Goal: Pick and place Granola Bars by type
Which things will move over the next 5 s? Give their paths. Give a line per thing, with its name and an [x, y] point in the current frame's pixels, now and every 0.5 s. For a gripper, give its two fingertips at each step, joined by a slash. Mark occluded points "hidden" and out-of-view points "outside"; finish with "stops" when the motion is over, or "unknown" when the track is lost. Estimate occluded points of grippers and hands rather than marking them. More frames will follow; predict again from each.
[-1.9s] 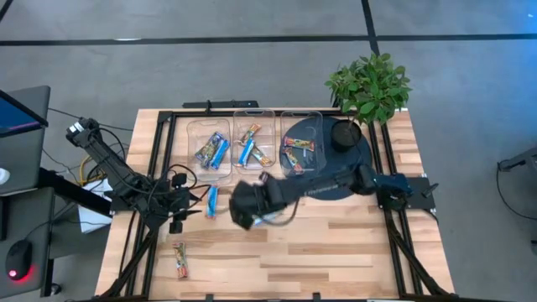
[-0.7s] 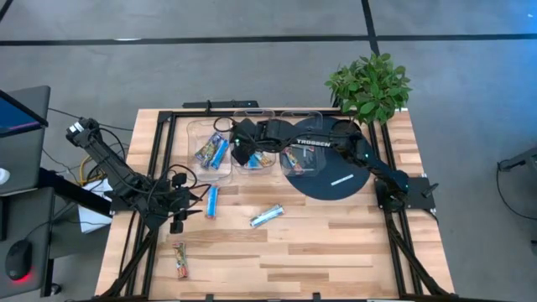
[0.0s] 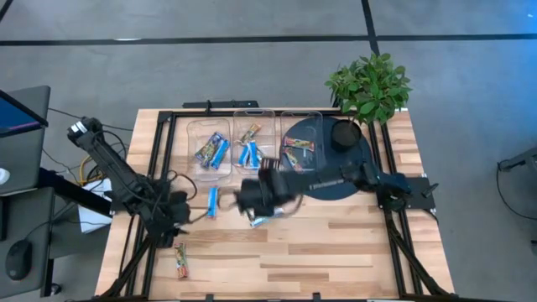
red and green granola bar: [180, 261] [181, 262] [181, 263] [217, 252] [245, 243] hidden hidden hidden hidden hidden hidden
robot's left gripper: [191, 224]/[189, 233] [169, 248]/[168, 256] [176, 258]/[175, 267] [219, 235]/[218, 244] [208, 234]/[207, 243] stops
robot's right gripper: [261, 185]/[262, 174] [262, 218]/[263, 209] [266, 233]/[267, 225] [266, 239]/[267, 230] [245, 258]/[244, 248] [242, 249]/[242, 234] [248, 248]/[248, 234] [249, 244]/[249, 239] [242, 240]/[243, 237] [269, 191]/[272, 188] [274, 159]/[277, 157]

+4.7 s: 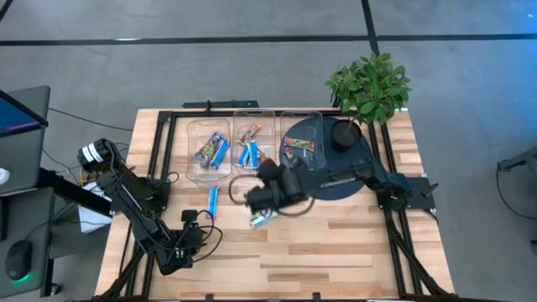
robot's left gripper: [207, 234]/[207, 243] [208, 235]/[207, 244] [208, 235]/[208, 244] [212, 235]/[211, 244] [228, 235]/[227, 244] [248, 221]/[247, 230] [257, 216]/[255, 231] [263, 211]/[263, 226] [263, 214]/[262, 228] [262, 220]/[261, 227] [263, 216]/[263, 222]
robot's right gripper: [271, 174]/[274, 172] [282, 152]/[284, 151] [296, 142]/[299, 141] [293, 145]/[300, 140] [278, 160]/[284, 152] [276, 213]/[280, 202] [289, 258]/[296, 246] [289, 264]/[295, 253] [285, 259]/[292, 248] stops

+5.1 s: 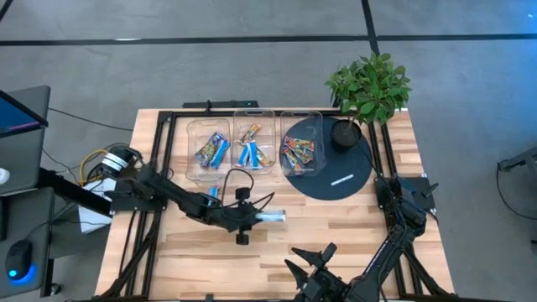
silver and light blue granola bar: [268, 216] [260, 168] [256, 157] [259, 161] [260, 163] [260, 163] [260, 163] [264, 161] stops
blue granola bar with orange ends: [212, 202] [212, 202] [212, 202] [212, 202] [212, 202] [212, 202] [212, 202] [226, 213] stops
clear plastic container: [209, 151] [209, 151] [209, 151] [209, 151] [209, 151] [209, 151] [209, 150] [202, 153] [193, 159] [191, 155] [191, 154]
blue granola bar: [219, 154] hidden hidden hidden hidden [219, 154] [220, 153] [210, 153] [210, 166] stops
dark blue nut granola bar: [208, 147] [208, 147] hidden hidden hidden [208, 147] [209, 146] [195, 150] [192, 167] stops
robot's left gripper: [263, 214]/[263, 219] [248, 159]/[251, 164] [250, 145]/[253, 151] [246, 148]/[251, 159] [214, 179]/[214, 193] [207, 192]/[205, 204] [206, 194]/[205, 202] [219, 211]/[216, 219] [218, 212]/[216, 219] [205, 207]/[203, 214] [181, 198]/[180, 205]
robot's right gripper: [286, 259]/[292, 249] [286, 259]/[292, 249] [285, 259]/[291, 248] [281, 250]/[287, 240] [279, 246]/[284, 236] [277, 243]/[283, 233] stops

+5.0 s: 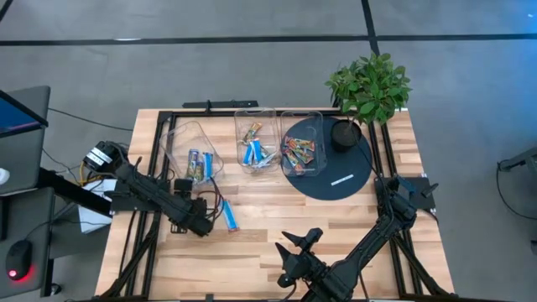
clear plastic container: [191, 154] [193, 153] [194, 152] [194, 152] [194, 152] [194, 152] [197, 155] [200, 159] stops
blue granola bar: [207, 166] [210, 163] [211, 162] [211, 162] [211, 162] hidden hidden [216, 172] stops
robot's left gripper: [182, 199]/[181, 206] [184, 176]/[184, 183] [175, 177]/[177, 184] [193, 165]/[196, 173] [206, 157]/[209, 164] [214, 158]/[217, 166] [220, 162]/[222, 169] [213, 176]/[213, 184] [213, 169]/[214, 176] [212, 175]/[213, 183] [213, 184]/[214, 192]

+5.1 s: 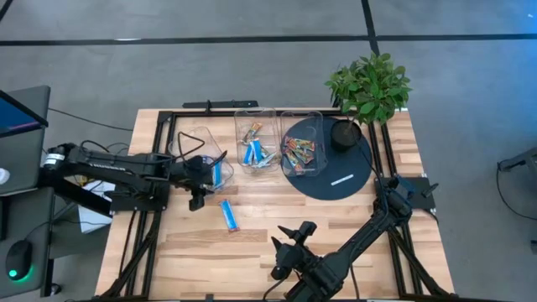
clear plastic container: [201, 160] [203, 158] [214, 157] [212, 151] [211, 147] stops
blue granola bar: [217, 173] [220, 171] [227, 172] [226, 166] [225, 161] [225, 157] stops
dark blue nut granola bar: hidden hidden [214, 162] [211, 158] [210, 154] [211, 150] stops
robot's left gripper: [213, 185]/[214, 192] [213, 190]/[213, 194] [214, 189]/[214, 189] [213, 177]/[213, 178] [214, 178]/[214, 178] [213, 172]/[213, 173] [213, 172]/[213, 173] [212, 169]/[213, 175] [212, 169]/[213, 177] [206, 167]/[207, 175] [217, 200]/[214, 209]

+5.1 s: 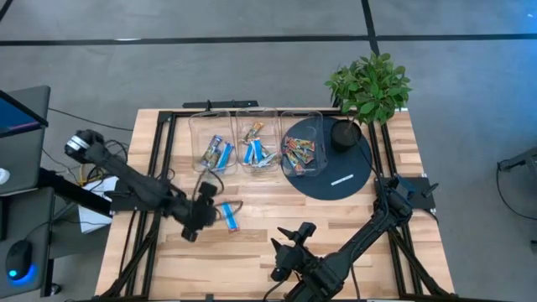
blue granola bar with orange ends: [229, 216] [230, 216] [231, 216] [250, 228] [260, 235] hidden hidden hidden hidden hidden [261, 185]
robot's left gripper: [218, 209]/[215, 218] [216, 208]/[214, 215] [216, 204]/[216, 212] [248, 213]/[246, 221] [227, 221]/[225, 229] [214, 229]/[213, 238] [214, 235]/[213, 244] stops
robot's right gripper: [272, 238]/[278, 228] [264, 238]/[270, 228] [250, 229]/[254, 219] [255, 237]/[258, 227] [263, 251]/[264, 240] [259, 243]/[258, 232] [265, 239]/[264, 229] [266, 234]/[266, 230] [257, 229]/[257, 227] [261, 208]/[261, 207] [269, 180]/[270, 179]

